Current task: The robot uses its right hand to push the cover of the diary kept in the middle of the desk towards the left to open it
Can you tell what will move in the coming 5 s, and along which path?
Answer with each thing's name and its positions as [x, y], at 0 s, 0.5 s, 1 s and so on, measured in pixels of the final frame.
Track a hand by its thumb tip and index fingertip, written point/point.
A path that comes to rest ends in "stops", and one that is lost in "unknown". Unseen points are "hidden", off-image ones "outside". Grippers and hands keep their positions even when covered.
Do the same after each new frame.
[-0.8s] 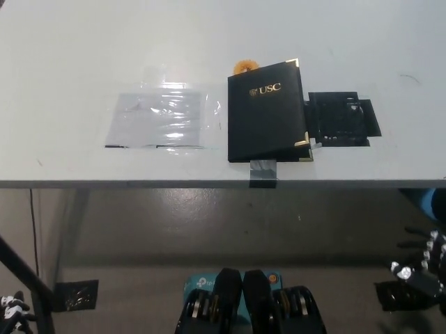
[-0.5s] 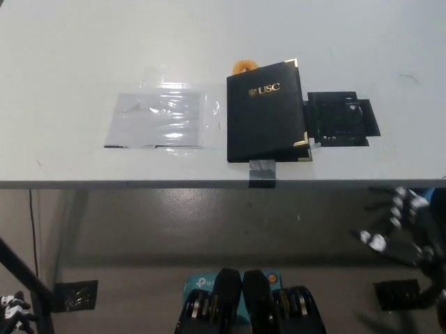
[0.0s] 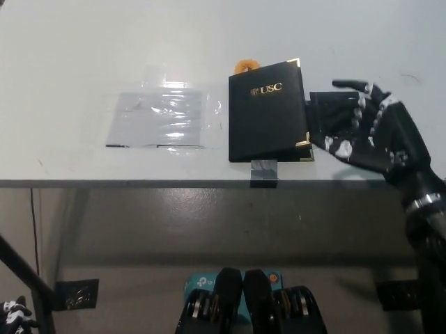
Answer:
black USC diary: [268, 113] [268, 113] [268, 113] [268, 113] [263, 113] [265, 109] [261, 109] [227, 111] [224, 113] [231, 111] [229, 112]
left robot hand: [38, 325]/[22, 297] [38, 326]/[22, 299] [39, 325]/[23, 299] [42, 325]/[26, 299] [47, 325]/[32, 303] [52, 321]/[34, 302] [55, 324]/[42, 301] [59, 324]/[46, 300] [56, 321]/[44, 297] [45, 311]/[39, 291] [48, 312]/[42, 293]
right robot hand: [311, 139]/[333, 83] [339, 88]/[392, 65] [325, 120]/[358, 113] [314, 129]/[346, 121] [300, 119]/[332, 115] [247, 104]/[284, 106] [211, 125]/[249, 112] [178, 174]/[207, 122] [197, 180]/[203, 119] [194, 208]/[173, 177] [188, 225]/[176, 198]

